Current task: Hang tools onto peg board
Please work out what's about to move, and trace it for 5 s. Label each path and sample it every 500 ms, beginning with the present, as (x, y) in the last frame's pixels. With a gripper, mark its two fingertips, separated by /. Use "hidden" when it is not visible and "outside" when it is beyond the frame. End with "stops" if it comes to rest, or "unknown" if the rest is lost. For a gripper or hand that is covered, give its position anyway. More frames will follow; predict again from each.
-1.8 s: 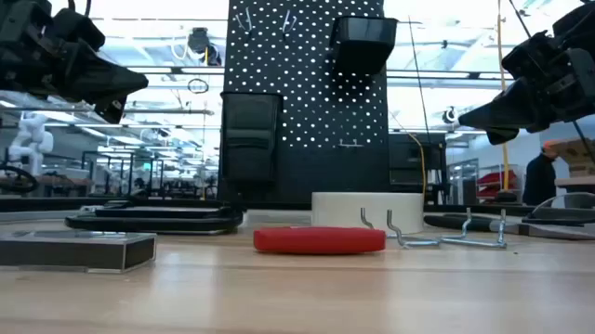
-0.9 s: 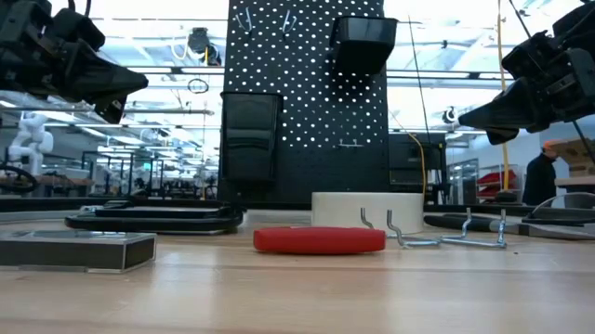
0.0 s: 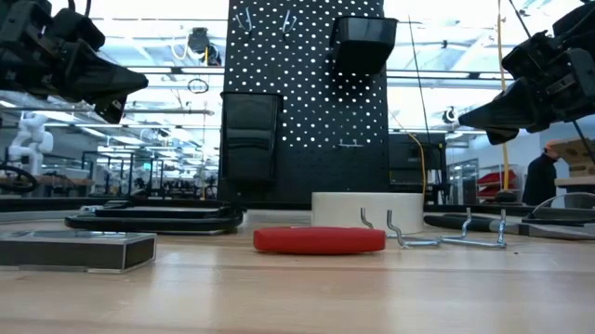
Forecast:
robot's left gripper: (147, 86)/(144, 83) (147, 86)/(144, 83) (147, 86)/(144, 83) (147, 86)/(144, 83) (157, 50)/(156, 47) (154, 18)/(153, 15) (164, 10)/outside (176, 21)/(167, 6) (180, 43)/(171, 29) (184, 67)/(176, 56) (179, 78)/(171, 66)
robot's right gripper: (459, 123)/(459, 123) (459, 123)/(459, 123) (459, 123)/(459, 123) (458, 121)/(458, 121) (449, 76)/(449, 76) (447, 15)/(444, 20) outside/(430, 5) (435, 7)/(430, 21) (440, 50)/(436, 66) (430, 107)/(431, 119) (430, 136)/(434, 147)

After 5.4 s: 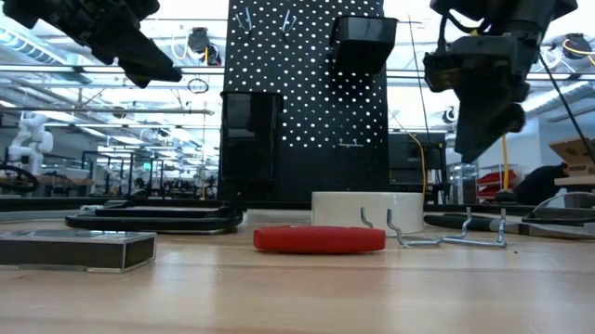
black-handled pliers: (509, 225) (509, 225) (509, 225) (509, 225) (509, 225) (509, 224) (462, 178) (403, 120) (345, 63) (322, 40) (308, 25)
robot's left gripper: (180, 80)/(171, 68) (183, 76)/(174, 63) (184, 76)/(174, 63) (185, 74)/(176, 61) (185, 74)/(176, 61) (185, 73)/(176, 60) (185, 73)/(177, 59) (191, 58)/(182, 43) (203, 29)/(195, 10) (227, 17)/outside (260, 11)/outside
robot's right gripper: (460, 155)/(467, 164) (476, 195)/(488, 197) (505, 201)/(516, 205) (509, 225)/(520, 226) (508, 231)/(520, 231) (516, 231)/(520, 230) (498, 190)/(500, 189) (439, 129)/(441, 128) (351, 72)/(354, 73) (311, 27)/(315, 28) (307, 26)/(310, 27)

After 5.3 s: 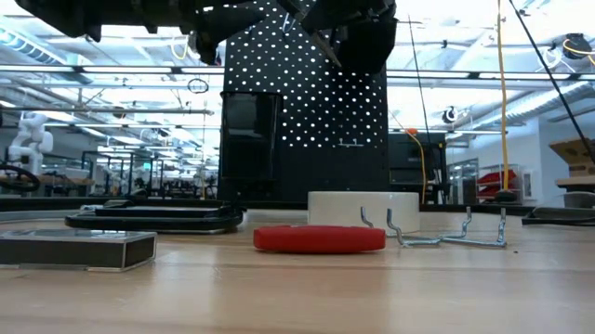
black-handled pliers: (299, 17) (298, 17) (297, 18) (297, 17) (297, 17) (296, 17) (276, 7) (263, 6) (250, 5) (240, 5) hidden
robot's left gripper: (265, 12)/outside (270, 6)/outside (268, 3)/outside (283, 9)/outside (284, 3)/outside (285, 1)/outside (272, 1)/outside (244, 19)/(245, 17) (239, 33)/(239, 30) outside outside
robot's right gripper: (307, 28)/(310, 29) (306, 33)/(310, 34) (305, 30)/(309, 32) (304, 31)/(308, 32) (304, 31)/(308, 33) (302, 30)/(309, 33) (300, 24)/(312, 28) (310, 36)/(321, 41) (310, 37)/(321, 41) (303, 24)/(312, 25) (294, 11)/outside

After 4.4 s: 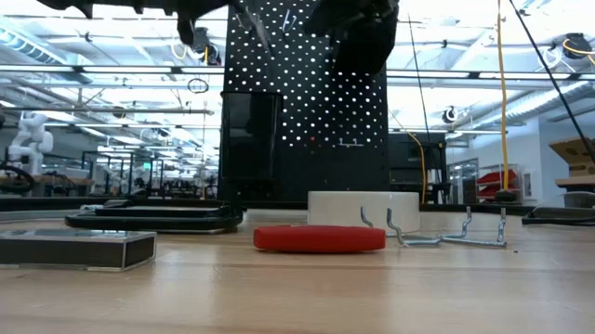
black-handled pliers: (240, 5) hidden hidden hidden hidden hidden hidden (282, 3) (268, 27) (258, 46) (255, 48)
robot's left gripper: outside outside outside outside outside outside outside (235, 13)/outside (218, 15)/outside (217, 20)/outside (217, 21)/outside
robot's right gripper: (307, 31)/(317, 33) (294, 11)/outside outside outside outside outside outside outside outside (263, 12)/(264, 12) (261, 9)/(263, 11)

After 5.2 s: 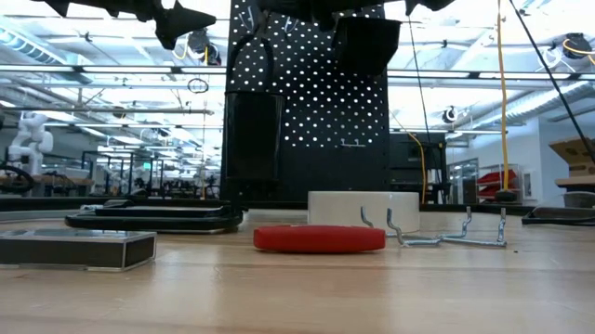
black-handled pliers: (254, 45) (255, 37) (254, 35) (253, 33) (253, 31) (254, 32) (255, 32) (254, 31) (253, 51) (253, 47) (254, 46)
robot's left gripper: (217, 21)/outside (217, 21)/outside (217, 21)/outside (217, 38)/(217, 21) (219, 58)/(226, 53) (230, 75)/(239, 69) (232, 80)/(241, 76) (232, 79)/(241, 74) (224, 72)/(233, 66) stops
robot's right gripper: (260, 1)/(261, 3) (265, 0)/(267, 2) outside outside outside outside outside outside (256, 11)/(258, 12) outside (253, 18)/(255, 19)

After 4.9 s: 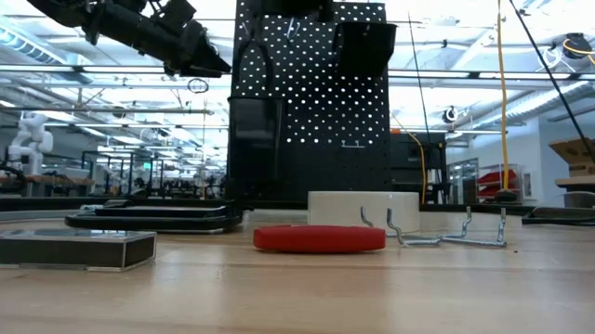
black-handled pliers: (254, 45) (257, 54) (260, 63) hidden hidden hidden hidden hidden hidden hidden hidden
robot's left gripper: (223, 76)/(231, 70) (223, 76)/(231, 71) (223, 76)/(231, 71) (223, 76)/(231, 71) (223, 76)/(231, 71) (218, 62)/(224, 50) (214, 32)/(210, 8) (200, 46)/(195, 19) (190, 53)/(180, 21) (187, 75)/(175, 47) (162, 107)/(126, 72)
robot's right gripper: (253, 10)/(255, 11) (256, 27)/(258, 28) (256, 29)/(258, 29) (255, 28)/(259, 29) (253, 26)/(258, 27) (247, 14)/(251, 15) (281, 36)/(284, 38) (316, 56)/(318, 57) (362, 92)/(363, 92) (396, 141)/(398, 143) (392, 142)/(393, 142)

